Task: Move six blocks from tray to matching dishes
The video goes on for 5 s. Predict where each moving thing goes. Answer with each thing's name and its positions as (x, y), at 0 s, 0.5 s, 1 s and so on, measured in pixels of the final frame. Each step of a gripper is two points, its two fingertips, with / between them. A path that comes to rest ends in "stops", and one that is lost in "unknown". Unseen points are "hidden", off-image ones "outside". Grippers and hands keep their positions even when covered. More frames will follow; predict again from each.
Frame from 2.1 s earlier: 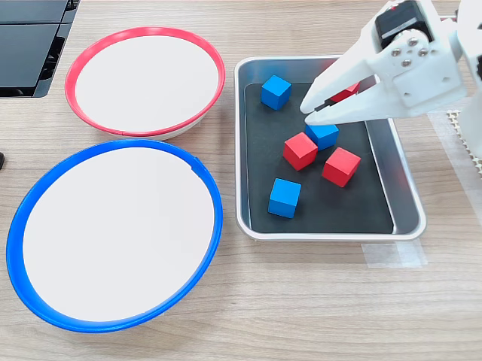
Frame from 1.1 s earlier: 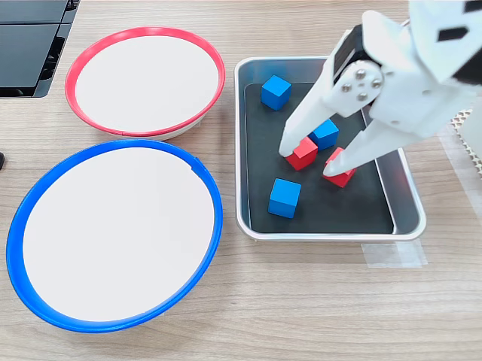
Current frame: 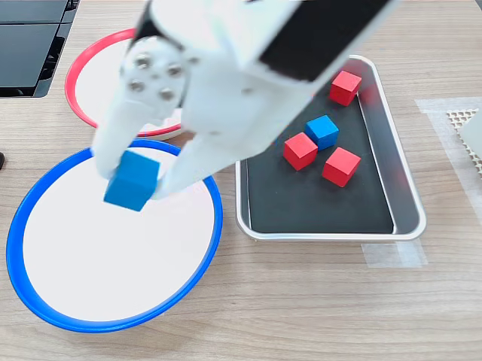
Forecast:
blue block: (133, 180) (93, 234) (102, 226) stops
red block: (341, 167) (341, 167) (341, 167) (343, 168) (320, 149) (256, 100) (201, 75) (160, 88) (127, 99) stops
red block: (300, 151) (300, 151) (300, 151) (300, 151) (300, 151) (300, 151) (300, 151) (300, 151) (300, 151) (300, 151) (263, 107)
white robot gripper: (105, 174)/(155, 196) (178, 181)/(242, 182) (330, 141)/(358, 127) (334, 169)/(368, 140) (308, 153)/(338, 132) (241, 99)/(276, 94) (217, 79)/(255, 82) (256, 112)/(299, 109) (285, 146)/(332, 136) (279, 161)/(318, 142) (242, 106)/(277, 100)

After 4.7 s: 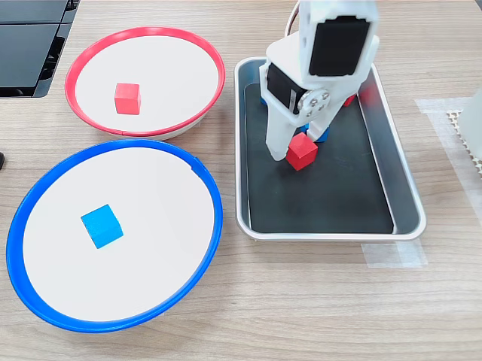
blue block: (102, 226) (102, 226) (102, 226) (102, 226) (102, 226) (102, 226) (98, 230) (92, 235) stops
red block: (300, 151) (238, 78) (154, 102) (154, 102) (154, 102) (154, 102) hidden (154, 102) stops
blue block: (315, 127) (315, 126) (315, 126) (315, 126) (280, 115) (224, 129) (142, 214) (145, 241) stops
white robot gripper: (277, 159)/(311, 139) (218, 71)/(255, 74) (133, 46)/(191, 58) (298, 102)/(333, 100) (260, 103)/(297, 104) (202, 126)/(242, 129) (179, 148)/(212, 152) (269, 77)/(291, 83) (255, 68)/(288, 77) (264, 82)/(300, 86) (266, 96)/(293, 101)

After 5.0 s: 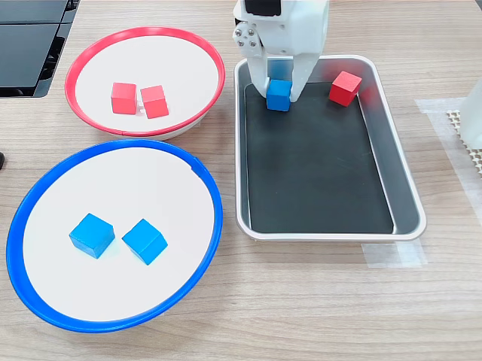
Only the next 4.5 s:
blue block: (92, 235) (92, 235) (96, 244) (100, 251) stops
red block: (124, 99) (124, 99) (124, 99) (124, 99) (124, 98) (125, 97) (126, 96) (127, 94) (131, 91) (135, 88)
red block: (154, 102) (154, 102) (154, 102) (154, 102) (155, 101) (156, 99) (157, 97) (158, 95) (159, 92) (161, 90)
blue block: (279, 96) (225, 106) (183, 166) (149, 214) stops
red block: (345, 89) (345, 89) (345, 89) (345, 89) (330, 90) (257, 98) (183, 106) (125, 112) (129, 110) (134, 107)
white robot gripper: (266, 96)/(293, 101) (204, 108)/(242, 114) (284, 82)/(308, 84) (344, 65)/(359, 62) (312, 81)/(340, 67) (232, 75)/(271, 68) (152, 69)/(202, 69) (105, 68)/(160, 73) (187, 85)/(221, 92) (270, 102)/(282, 111)

